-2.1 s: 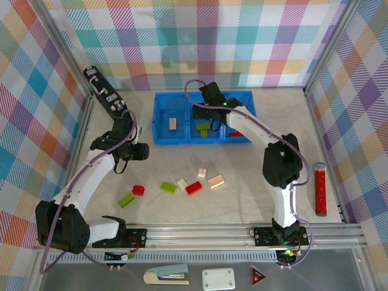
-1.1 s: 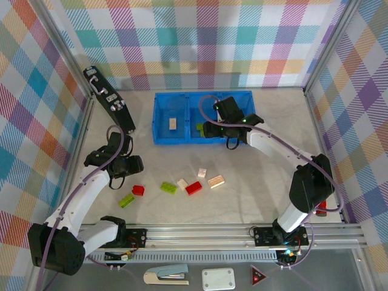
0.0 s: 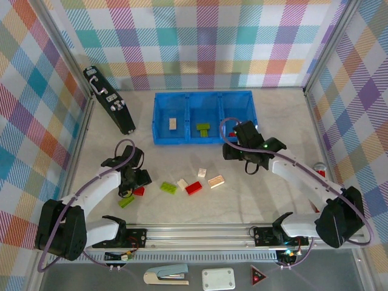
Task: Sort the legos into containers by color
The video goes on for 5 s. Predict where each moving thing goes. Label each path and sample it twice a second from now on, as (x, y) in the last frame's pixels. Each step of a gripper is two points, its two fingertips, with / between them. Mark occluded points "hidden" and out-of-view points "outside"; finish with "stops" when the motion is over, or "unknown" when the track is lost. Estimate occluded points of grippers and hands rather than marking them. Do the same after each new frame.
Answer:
robot's left gripper: (130, 189)/(146, 182) (114, 199)/(134, 185) (118, 208)/(132, 193) (119, 210)/(133, 197) (120, 208)/(133, 196) (122, 206)/(134, 196) (127, 187)/(139, 178) (141, 172)/(154, 167) (158, 148)/(170, 146) (189, 131)/(201, 131) (195, 120)/(208, 119)
robot's right gripper: (227, 151)/(245, 150) (233, 154)/(251, 153) (237, 156)/(255, 155) (238, 156)/(256, 156) (240, 158)/(258, 158) (241, 159)/(259, 160) (241, 160)/(260, 160) (242, 162)/(260, 162) (243, 158)/(262, 158) (249, 159)/(268, 160) (253, 161)/(273, 162)

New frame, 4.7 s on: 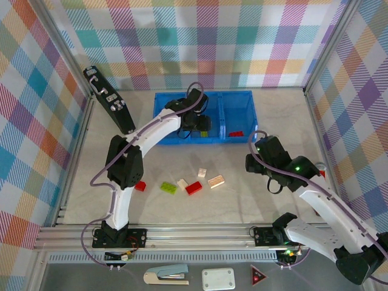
robot's left gripper: (193, 126)/(205, 126) (197, 116)/(209, 115) (200, 116)/(212, 114) (199, 115)/(213, 113) (200, 111)/(214, 109) (197, 123)/(210, 122) (191, 144)/(204, 145) (193, 161)/(204, 163) (195, 174)/(206, 177) stops
robot's right gripper: (251, 160)/(271, 161) (254, 162)/(274, 162) (260, 165)/(280, 166) (260, 165)/(281, 166) (257, 164)/(278, 165) (250, 164)/(270, 165) (246, 165)/(265, 166) (245, 166)/(264, 167) (246, 168)/(265, 169) stops

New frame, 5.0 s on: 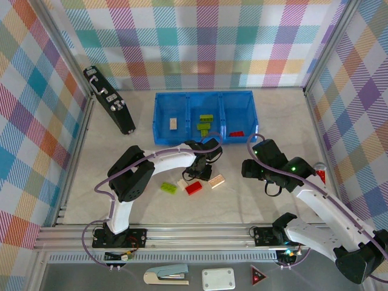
robot's left gripper: (197, 176)/(204, 178) (195, 170)/(202, 171) (176, 152)/(183, 153) (169, 138)/(176, 138) (172, 116)/(178, 116) (169, 112)/(175, 112) (170, 115)/(178, 114) (168, 119)/(176, 118) (165, 117)/(174, 116) (157, 124)/(166, 124) (141, 139)/(151, 140)
robot's right gripper: (247, 168)/(266, 170) (247, 169)/(265, 171) (246, 169)/(265, 171) (248, 169)/(267, 171) (249, 170)/(269, 172) (250, 170)/(270, 172) (252, 171)/(272, 173) (252, 171)/(271, 173) (244, 170)/(263, 171) (235, 171)/(252, 171) (224, 174)/(241, 171)

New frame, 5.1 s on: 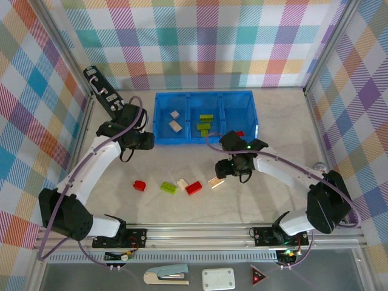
long cream lego brick: (216, 181) (216, 181) (216, 181) (215, 182) (212, 181) hidden hidden hidden hidden hidden (163, 130)
robot's left gripper: (138, 141)/(149, 142) (133, 145)/(144, 145) (133, 144)/(144, 144) (133, 143)/(144, 144) stops
robot's right gripper: (221, 174)/(238, 171) (208, 181)/(224, 173) (209, 186)/(224, 176) (209, 186)/(222, 178) (207, 184)/(219, 177) (195, 171)/(206, 163) (179, 159)/(184, 146) (168, 139)/(170, 126) (166, 132)/(168, 120) stops

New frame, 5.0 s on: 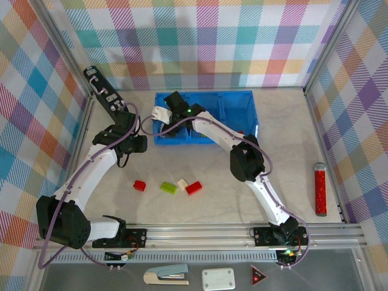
long red lego brick: (193, 188) (193, 188) (193, 188) (193, 188) (193, 188) (193, 188) (194, 188) (194, 189) (207, 182) (223, 170) (236, 154)
robot's right gripper: (164, 131)/(169, 118) (167, 137)/(177, 128) (171, 156)/(183, 150) (183, 175)/(198, 169) (183, 188)/(201, 181) (187, 193)/(204, 186) (190, 194)/(204, 188) (191, 193)/(204, 188) (202, 186)/(215, 182) (219, 173)/(232, 171) (231, 157)/(245, 156)

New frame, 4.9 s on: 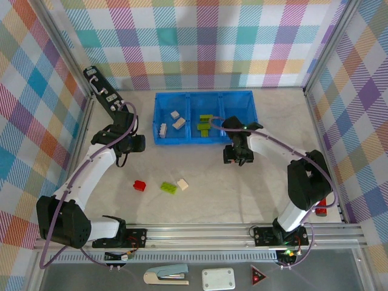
long red lego brick: (236, 158) (238, 139) (239, 124) (236, 125) stops
robot's left gripper: (128, 143)/(139, 143) (128, 143)/(139, 143) (129, 143)/(140, 143) (129, 144)/(140, 143) (129, 144)/(140, 144) (129, 144)/(140, 143) (130, 144)/(141, 144) (132, 147)/(143, 146) (146, 158)/(156, 158) (156, 176)/(169, 178) (162, 185)/(178, 190)
robot's right gripper: (230, 161)/(243, 160) (234, 136)/(247, 136) (234, 126)/(246, 127) (230, 129)/(242, 129) (229, 128)/(242, 129) (230, 123)/(244, 124) (232, 125)/(247, 126) (225, 146)/(241, 146) (228, 161)/(244, 162) (231, 166)/(247, 167) (232, 168)/(248, 168)

